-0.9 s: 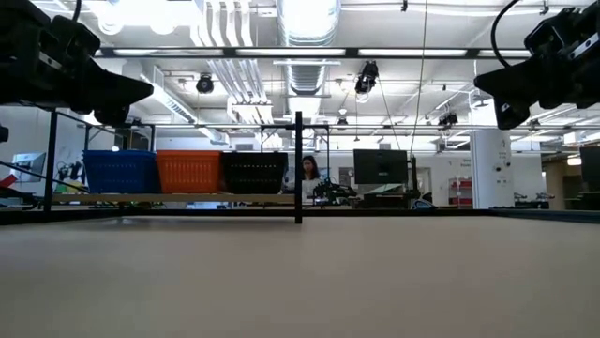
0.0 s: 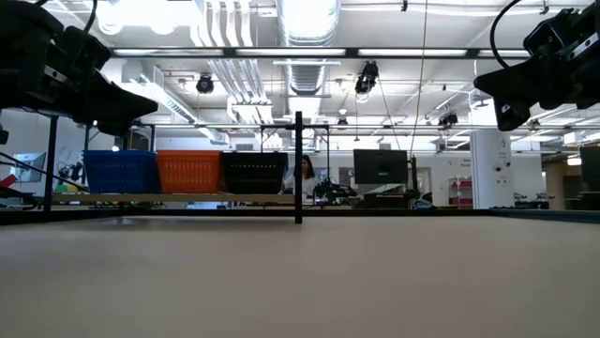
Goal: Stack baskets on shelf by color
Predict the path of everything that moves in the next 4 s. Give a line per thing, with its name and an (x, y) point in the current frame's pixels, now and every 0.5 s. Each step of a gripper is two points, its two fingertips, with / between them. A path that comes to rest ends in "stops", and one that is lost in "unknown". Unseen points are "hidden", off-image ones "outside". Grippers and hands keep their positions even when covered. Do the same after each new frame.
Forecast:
robot's left gripper: (153, 120)/(153, 120) (153, 127)/(153, 127) (151, 94)/(151, 94) (153, 88)/(153, 88) (154, 98)/(154, 98) (155, 103)/(155, 103) stops

